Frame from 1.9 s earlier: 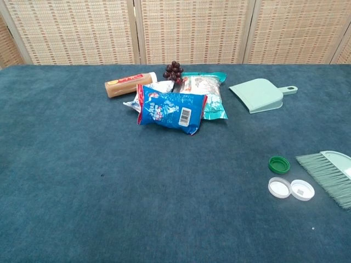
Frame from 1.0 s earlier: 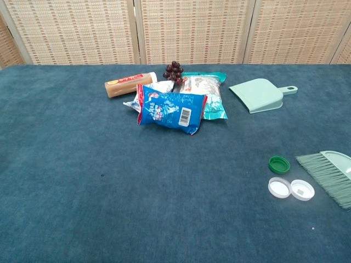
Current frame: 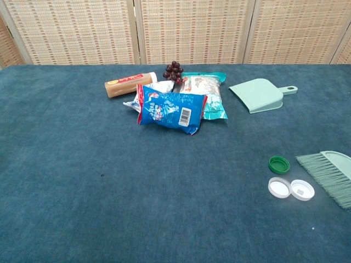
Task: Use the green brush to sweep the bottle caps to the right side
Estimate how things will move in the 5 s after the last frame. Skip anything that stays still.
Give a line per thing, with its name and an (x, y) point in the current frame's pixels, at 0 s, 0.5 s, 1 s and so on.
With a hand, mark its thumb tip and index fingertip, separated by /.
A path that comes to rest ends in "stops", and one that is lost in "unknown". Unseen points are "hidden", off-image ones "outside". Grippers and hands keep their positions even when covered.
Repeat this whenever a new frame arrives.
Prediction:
green hand brush: (344, 176) (344, 175) (344, 175) (337, 159) (320, 147) (295, 161) (300, 160) (319, 146) (338, 129) (330, 116) (304, 122)
green bottle cap: (279, 165) (279, 165) (279, 165) (279, 165) (279, 165) hidden hidden hidden hidden hidden (341, 135)
translucent bottle cap: (280, 187) (280, 187) (280, 187) (280, 187) (280, 187) hidden hidden (294, 175) (287, 183) stops
white bottle cap: (302, 190) (302, 190) (302, 190) (302, 190) (302, 190) (302, 190) hidden (331, 183) (345, 185) stops
silver robot hand: outside outside outside outside outside (326, 135)/(289, 77) (321, 135)/(282, 87) (335, 122)/(300, 80) (350, 106)/(328, 63) (350, 95)/(334, 42) (339, 102)/(308, 41)

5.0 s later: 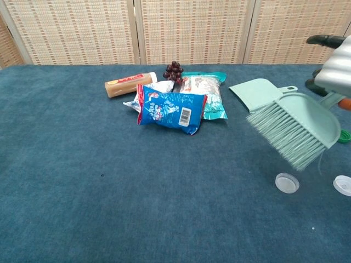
green hand brush: (304, 122) (285, 166) (320, 172) (346, 163) (350, 148) (332, 134) (306, 134) (294, 149) (321, 150) (343, 140) (323, 136)
translucent bottle cap: (287, 183) hidden hidden (307, 175) (291, 180) (291, 180) (291, 180) (292, 180) (303, 176) (332, 192) (334, 195)
silver robot hand: (339, 102)/(308, 41) (310, 134)/(269, 83) (337, 147)/(288, 98) (350, 140)/(324, 97) outside outside (332, 109)/(300, 60) (313, 122)/(270, 79) (335, 125)/(290, 86) (350, 118)/(319, 79) (342, 110)/(309, 67)

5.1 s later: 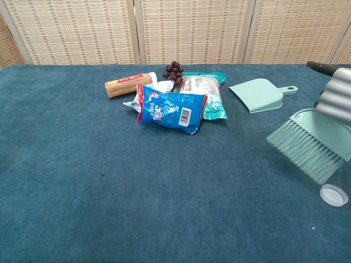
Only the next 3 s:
green hand brush: (319, 135) (305, 172) (335, 167) (348, 159) hidden (339, 146) (314, 175)
silver robot hand: (340, 108)/(307, 64) (325, 144)/(278, 97) (348, 142)/(302, 104) (350, 137)/(320, 99) outside outside (349, 160)/(323, 107)

